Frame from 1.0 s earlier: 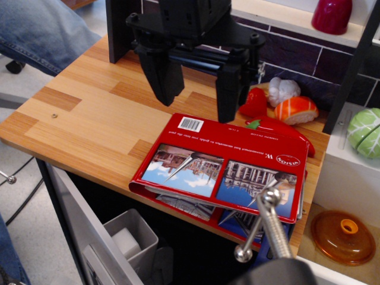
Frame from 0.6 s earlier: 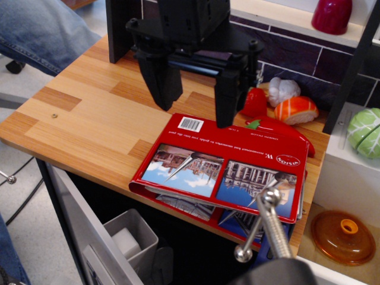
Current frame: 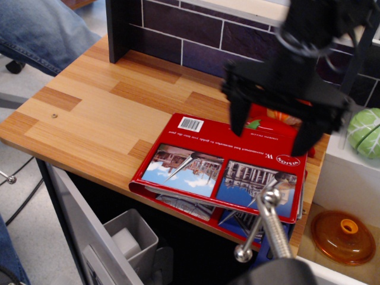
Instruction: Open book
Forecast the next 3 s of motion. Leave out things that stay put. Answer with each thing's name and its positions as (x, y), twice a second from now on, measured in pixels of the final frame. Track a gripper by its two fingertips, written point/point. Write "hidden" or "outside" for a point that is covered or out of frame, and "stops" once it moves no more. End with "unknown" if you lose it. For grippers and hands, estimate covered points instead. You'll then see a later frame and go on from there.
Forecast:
red spiral-bound book: (224, 169) (224, 169) (224, 169) (224, 169) (223, 166) (202, 150) (182, 133)
black robot gripper: (237, 135)/(296, 156) (271, 155)/(321, 176) (281, 163)/(324, 185) (267, 170)/(306, 194) (262, 160)/(299, 187) outside outside

